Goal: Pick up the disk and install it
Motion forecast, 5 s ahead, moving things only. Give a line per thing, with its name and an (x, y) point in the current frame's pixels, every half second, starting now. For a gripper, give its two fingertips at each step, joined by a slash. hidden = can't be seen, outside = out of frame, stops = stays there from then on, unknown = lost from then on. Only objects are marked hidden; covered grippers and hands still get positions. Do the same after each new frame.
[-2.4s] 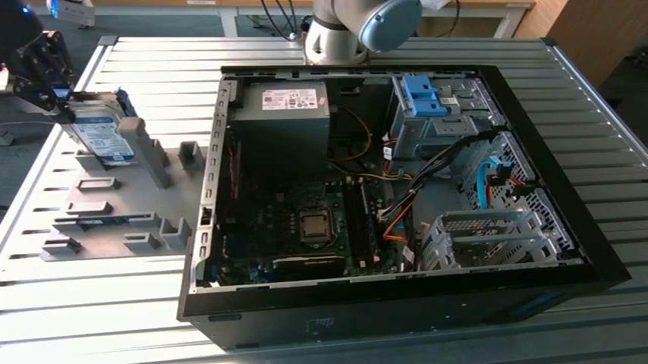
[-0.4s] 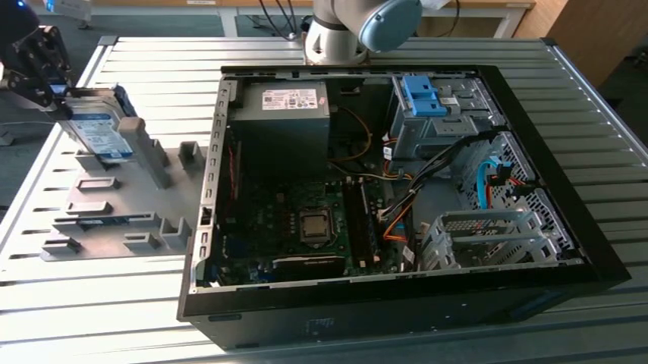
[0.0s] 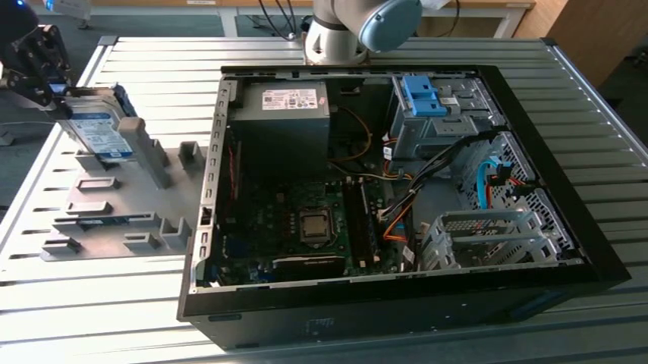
hard disk drive: (102, 125) (101, 124) (99, 122) (97, 119) (95, 116) (94, 114) (92, 110) (90, 107) stops
gripper: (75, 106)/(69, 119) (75, 105)/(68, 118) (73, 103)/(66, 116) (70, 98)/(62, 111) (68, 96)/(60, 108) (65, 93)/(58, 105) (63, 89)/(56, 102) (61, 86)/(53, 99) stops

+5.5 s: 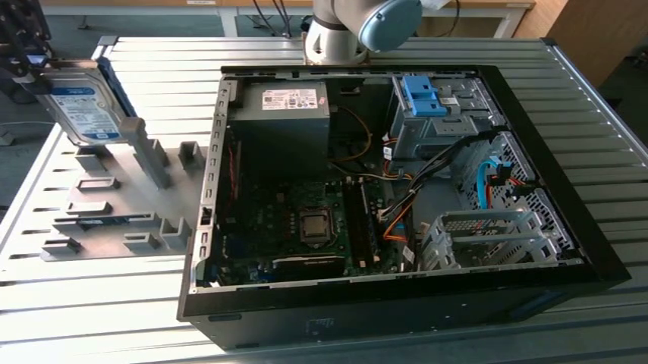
hard disk drive: (87, 103) (86, 101) (85, 99) (84, 98) (83, 97) (83, 97) (82, 96) (82, 95) stops
gripper: (58, 82)/(50, 94) (56, 79)/(47, 91) (54, 76)/(46, 89) (53, 75)/(44, 87) (52, 74)/(44, 86) (52, 73)/(43, 86) (51, 73)/(43, 85) (51, 72)/(42, 85) (50, 71)/(41, 83) stops

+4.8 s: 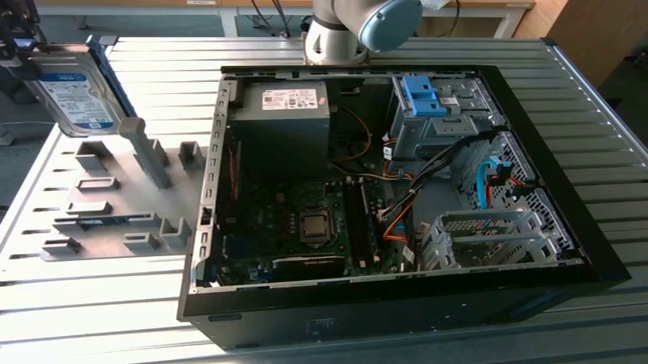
hard disk drive: (80, 92) (78, 90) (77, 88) (76, 86) (75, 84) (74, 83) (73, 82) (72, 80) stops
gripper: (48, 68)/(39, 80) (46, 65)/(37, 78) (45, 63)/(36, 76) (43, 61)/(34, 74) (42, 59)/(33, 72) (41, 57)/(31, 70) (40, 56)/(30, 69) (38, 54)/(29, 67) (37, 53)/(28, 66) stops

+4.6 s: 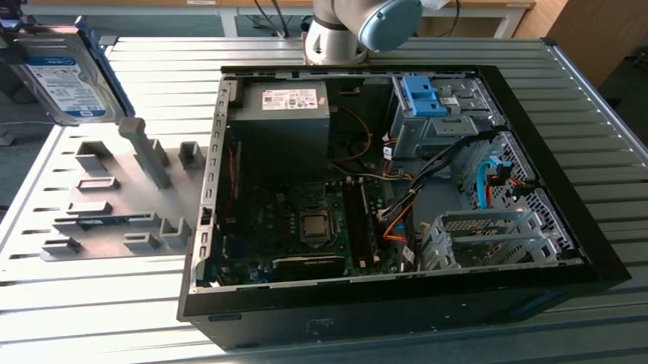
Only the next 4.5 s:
hard disk drive: (71, 78) (70, 77) (69, 75) (68, 74) (67, 73) (66, 71) (65, 68) (62, 62) (58, 55) (54, 49)
gripper: (36, 51)/(27, 64) (35, 49)/(25, 62) (34, 48)/(24, 61) (33, 47)/(23, 60) (33, 47)/(23, 59) (32, 46)/(22, 58) (30, 43)/(20, 56) (27, 39)/(17, 52) (24, 35)/(14, 48) (20, 28)/(9, 41)

